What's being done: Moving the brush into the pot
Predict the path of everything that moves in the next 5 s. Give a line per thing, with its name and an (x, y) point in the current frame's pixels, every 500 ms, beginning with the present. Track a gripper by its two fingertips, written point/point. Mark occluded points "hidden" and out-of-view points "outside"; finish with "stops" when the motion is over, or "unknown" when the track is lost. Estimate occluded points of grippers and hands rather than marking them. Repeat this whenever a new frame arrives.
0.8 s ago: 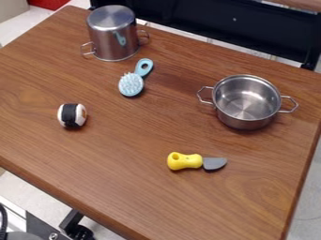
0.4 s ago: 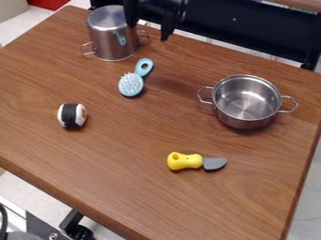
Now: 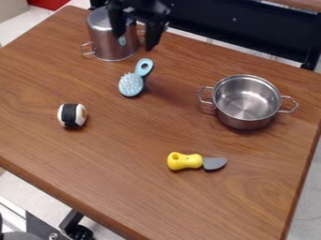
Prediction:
light blue brush: (135, 78) (135, 78) (135, 78) (135, 78) (135, 78) (137, 80) (136, 82) (134, 66) (159, 45) (217, 42) (245, 67)
black robot gripper: (118, 38)/(149, 51) (119, 47)/(149, 59) (117, 54)/(147, 66) (116, 61)/(146, 72) (119, 71)/(149, 80) (126, 78)/(149, 86) (133, 82)/(147, 87) (133, 67)/(145, 72) (157, 46)/(170, 51) (213, 42)/(229, 47) (237, 65)/(256, 72)

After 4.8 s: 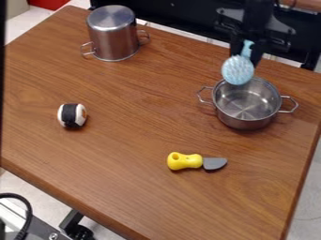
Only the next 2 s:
light blue brush: (242, 61) (249, 76) (256, 90) stops
black robot gripper: (236, 61)/(252, 67) (239, 70)/(263, 80) (241, 80)/(273, 93) (216, 67)/(249, 80) (192, 54)/(226, 67)

